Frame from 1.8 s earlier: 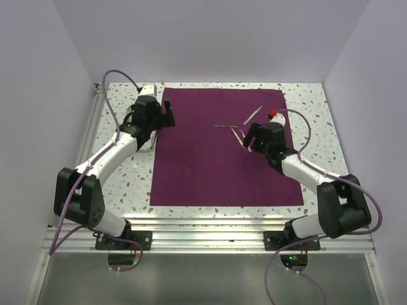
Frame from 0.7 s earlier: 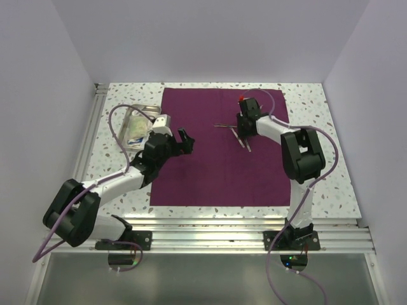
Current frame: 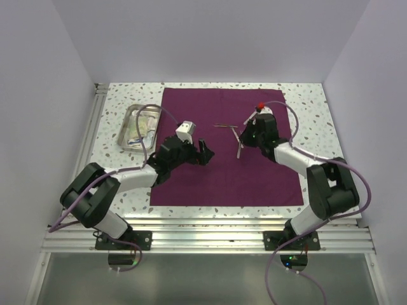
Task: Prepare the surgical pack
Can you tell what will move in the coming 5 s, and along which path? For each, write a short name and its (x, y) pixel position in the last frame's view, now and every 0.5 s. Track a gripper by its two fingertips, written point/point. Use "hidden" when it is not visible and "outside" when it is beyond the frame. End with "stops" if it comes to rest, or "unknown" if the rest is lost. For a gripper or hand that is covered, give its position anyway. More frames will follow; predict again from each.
straight steel tweezers: (240, 147) (228, 144) (223, 140) (219, 142) (215, 142) hidden hidden hidden hidden hidden (149, 128)
robot's left gripper: (198, 148)/(214, 152) (215, 152)/(227, 158) (217, 152)/(225, 155) (220, 153)/(221, 154) (211, 147)/(211, 147) (162, 134)/(162, 134) (145, 132)/(145, 132) (140, 132)/(151, 132) (151, 130)/(172, 129) (172, 140)/(191, 141) (176, 138)/(195, 140)
robot's right gripper: (240, 137)/(241, 138) (228, 139)/(229, 139) (223, 135)/(224, 135) (220, 138)/(220, 138) (221, 139)/(230, 140) (234, 136)/(244, 139) (234, 140)/(244, 143) (235, 140)/(246, 143) (229, 127)/(243, 128) (231, 138)/(240, 136) (235, 135)/(237, 135)

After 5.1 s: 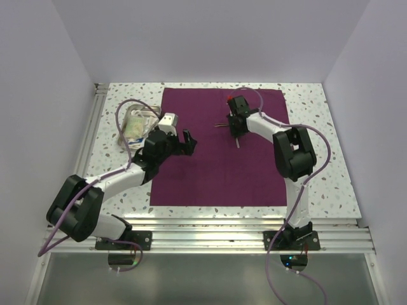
slim steel forceps: (236, 137) (226, 147) (213, 150) (210, 146) (209, 144) (194, 137) (166, 128) hidden hidden (148, 125) (148, 125)
robot's left gripper: (178, 138)/(196, 141) (196, 147)/(211, 152) (205, 148)/(215, 153) (205, 149)/(213, 152) (210, 149)/(210, 149) (205, 148)/(205, 148) (153, 131)/(153, 131) (143, 133)/(145, 133) (142, 130)/(160, 129) (156, 145)/(176, 142) (165, 147)/(184, 145)
robot's right gripper: (235, 135)/(236, 135) (227, 147)/(228, 147) (213, 148)/(213, 148) (211, 142)/(212, 142) (209, 142)/(209, 142) (210, 134)/(221, 138) (234, 128)/(245, 134) (238, 133)/(249, 137) (232, 121)/(245, 125) (224, 125)/(236, 118) (222, 131)/(231, 120)

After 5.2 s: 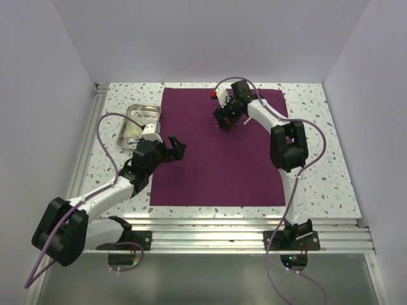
curved-tip steel tweezers: (226, 125) (226, 125) (224, 128) (210, 129) (200, 131) (197, 136) (195, 139) (197, 140) (180, 133) hidden hidden
robot's left gripper: (166, 146)/(185, 145) (165, 146)/(184, 144) (165, 146)/(183, 144) (182, 149)/(199, 152) (192, 150)/(205, 155) (192, 149)/(203, 153) (194, 148)/(201, 151) (198, 149)/(199, 150) (183, 145)/(184, 145) (146, 125)/(147, 125) (138, 132)/(148, 131)
robot's right gripper: (221, 127)/(229, 117) (223, 127)/(226, 123) (224, 129)/(224, 128) (210, 126)/(210, 126) (197, 134)/(197, 134) (199, 138)/(199, 138) (195, 141)/(195, 141) (194, 142)/(196, 142) (202, 136)/(209, 136) (226, 126)/(236, 129) (245, 112)/(256, 118)

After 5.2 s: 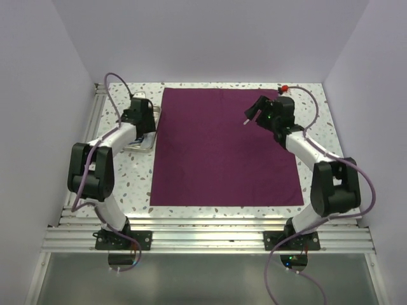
steel scalpel handle: (253, 115) (253, 115) (253, 115) (253, 115) (253, 117) (245, 116) (226, 126) (222, 127) (220, 128) hidden hidden
robot's left gripper: (135, 129)/(149, 127) (147, 126)/(163, 123) (150, 123)/(166, 121) (150, 121)/(166, 119) (151, 121)/(167, 119) (181, 126)/(195, 130) (201, 131)/(210, 134) (216, 137)/(222, 139) (222, 141)/(222, 141) (198, 132)/(198, 132) (147, 125)/(147, 125)
robot's right gripper: (246, 111)/(259, 118) (251, 108)/(264, 117) (253, 106)/(263, 114) (254, 107)/(261, 113) (258, 111)/(258, 112) (247, 108)/(248, 108) (226, 116)/(227, 117) (222, 120)/(222, 120) (218, 120)/(221, 121) (228, 124)/(241, 126) (232, 134)/(245, 137)

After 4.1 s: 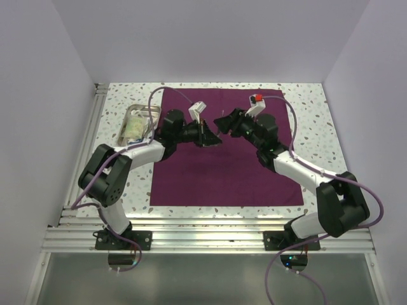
metal tray with supplies: (139, 128) (139, 128) (139, 128) (139, 128) (139, 128) (139, 127) (139, 128) (151, 132) (166, 137) (182, 146) (195, 158)
steel scalpel handle: (219, 128) hidden hidden hidden hidden hidden hidden hidden hidden hidden (203, 158)
robot's left gripper: (222, 140)/(222, 140) (175, 127)/(175, 127) (146, 129)/(146, 129) (144, 130)/(155, 130) (155, 133)/(159, 134) (156, 133)/(157, 133) (153, 133)/(154, 133) (170, 134)/(171, 135) (180, 138)/(181, 138) (201, 141)/(202, 141) (210, 151)/(210, 151)
robot's right gripper: (215, 120)/(223, 121) (231, 125)/(244, 128) (232, 136)/(245, 139) (234, 138)/(247, 141) (235, 138)/(247, 141) (235, 137)/(248, 140) (236, 137)/(249, 140) (237, 137)/(250, 140) (244, 137)/(256, 141) (251, 136)/(262, 141) (253, 136)/(264, 141)

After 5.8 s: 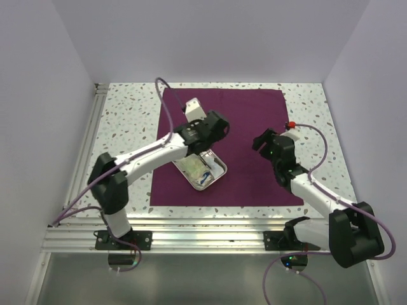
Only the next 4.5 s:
purple cloth: (225, 147) (225, 147) (225, 147) (225, 147) (226, 147) (227, 147) (227, 145) (210, 145) stops
metal tray with supplies: (196, 161) (196, 161) (196, 161) (197, 161) (199, 162) (202, 162) (203, 161) (199, 161) (205, 159) (207, 159)
curved-tip steel tweezers: (201, 158) (201, 158) (201, 158) (202, 158) (204, 158) (206, 158) (207, 156) (202, 155) (206, 154) (208, 153)
steel scalpel handle: (202, 159) (202, 159) (202, 159) (203, 159) (205, 159) (207, 159) (208, 158) (203, 156) (208, 154) (210, 154)
robot's left gripper: (202, 137)/(217, 128) (160, 113)/(180, 109) (151, 117)/(170, 113) (150, 117)/(169, 114) (154, 115)/(169, 113) (162, 111)/(166, 110) (162, 113)/(162, 113) (128, 142)/(128, 142) (128, 147)/(128, 147) (125, 141)/(128, 138)
robot's right gripper: (255, 138)/(268, 145) (272, 160)/(284, 174) (275, 184)/(285, 195) (277, 184)/(279, 185) (282, 183)/(282, 183) (286, 181)/(286, 181) (285, 177)/(285, 177) (276, 148)/(276, 148) (281, 138)/(281, 138) (281, 133)/(292, 142)

